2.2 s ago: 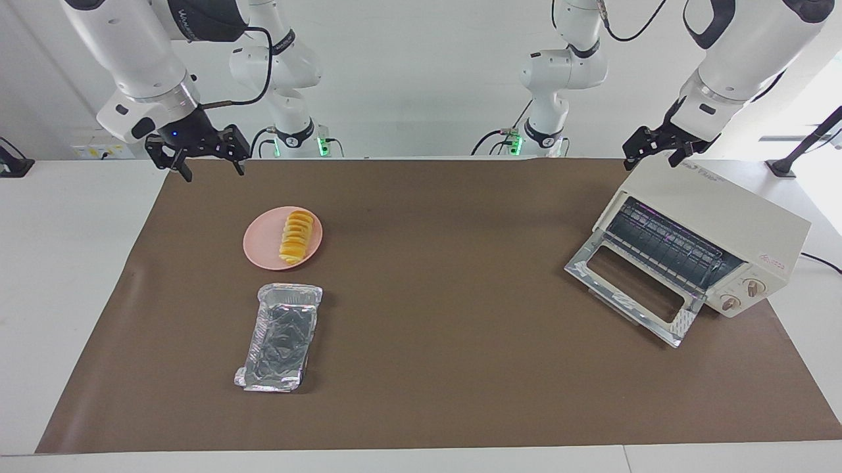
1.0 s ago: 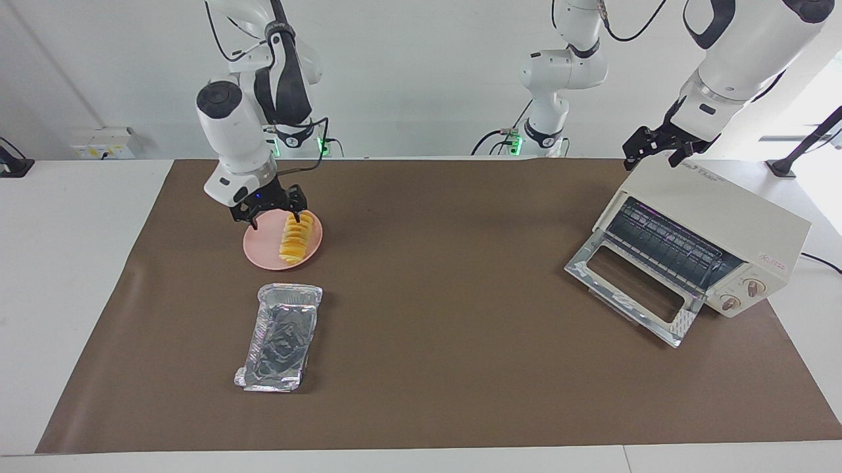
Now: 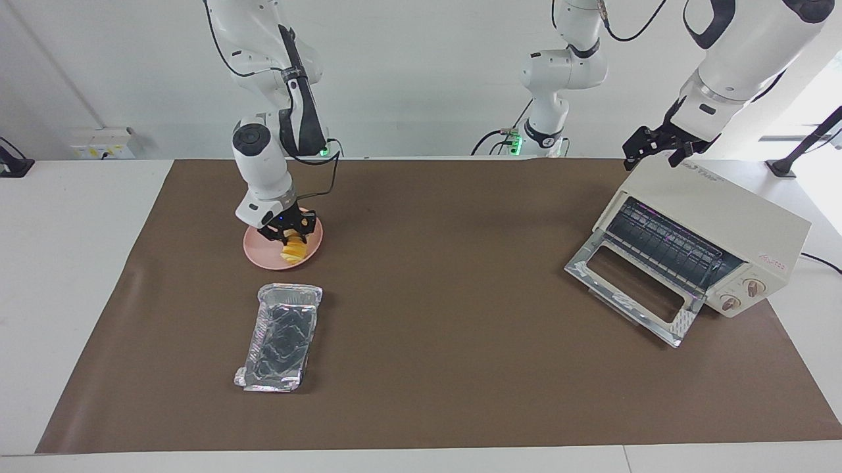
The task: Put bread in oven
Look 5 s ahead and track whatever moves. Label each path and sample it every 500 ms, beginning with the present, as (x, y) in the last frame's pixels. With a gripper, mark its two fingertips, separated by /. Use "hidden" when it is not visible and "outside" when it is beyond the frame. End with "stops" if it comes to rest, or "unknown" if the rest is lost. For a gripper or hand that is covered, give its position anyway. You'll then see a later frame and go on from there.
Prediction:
yellow ridged bread loaf: (296, 235) (290, 231) (272, 276) (276, 320) (285, 339) (287, 338) (287, 332) (313, 304) (426, 264) (460, 269) (467, 273)
aluminium foil tray: (280, 338) (280, 338) (280, 338) (280, 337) (278, 336) (279, 335) (278, 328) (305, 298) (422, 259) (458, 263) (466, 267)
robot's right gripper: (285, 245)/(304, 241) (285, 238)/(290, 237) (262, 286)/(267, 285) (276, 348)/(281, 347) (260, 343)/(287, 338) (220, 346)/(258, 339) (244, 350)/(257, 347) (269, 319)/(270, 318) (406, 270)/(407, 270) (440, 282)/(441, 282) (411, 267)/(436, 267)

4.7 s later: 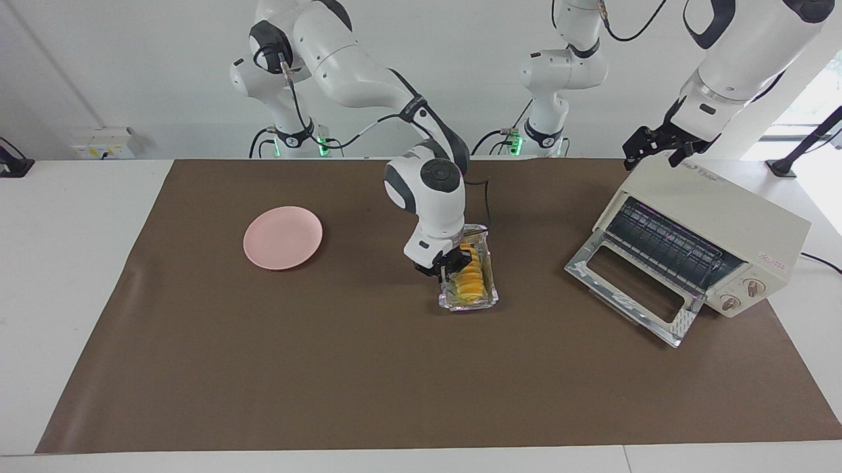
yellow ridged bread loaf: (467, 273) (467, 273) (467, 273) (467, 273) (467, 273) (466, 274) (495, 274) (590, 268) (654, 258) (664, 247) (664, 246)
aluminium foil tray: (466, 267) (466, 267) (466, 267) (466, 267) (466, 267) (465, 268) (492, 268) (586, 264) (654, 255) (664, 245) (664, 244)
robot's left gripper: (630, 167)/(672, 163) (628, 167)/(670, 163) (527, 191)/(571, 191) (444, 256)/(482, 255) (424, 267)/(445, 266) (436, 268)/(436, 268) (473, 266)/(474, 266) (567, 269)/(568, 269) (627, 269)/(628, 268) (640, 257)/(641, 256) (642, 255)/(642, 255)
robot's right gripper: (439, 281)/(443, 281) (362, 262)/(403, 262) (208, 235)/(258, 231) (173, 202)/(222, 199) (179, 182)/(228, 178) stops

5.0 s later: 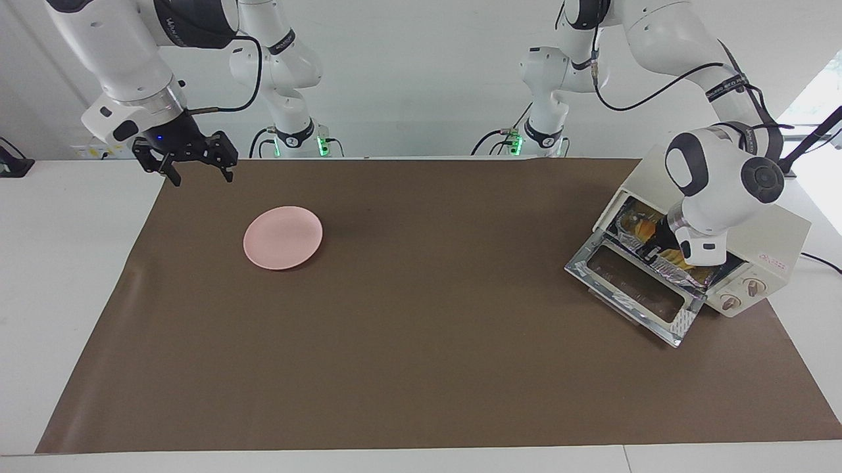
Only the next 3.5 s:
robot's left gripper: (642, 255)/(643, 255) (640, 266)/(655, 249) (649, 271)/(673, 247) (639, 191)/(674, 180) (632, 132)/(673, 130) (621, 149)/(663, 147) (625, 163)/(666, 160) (626, 162)/(669, 160)

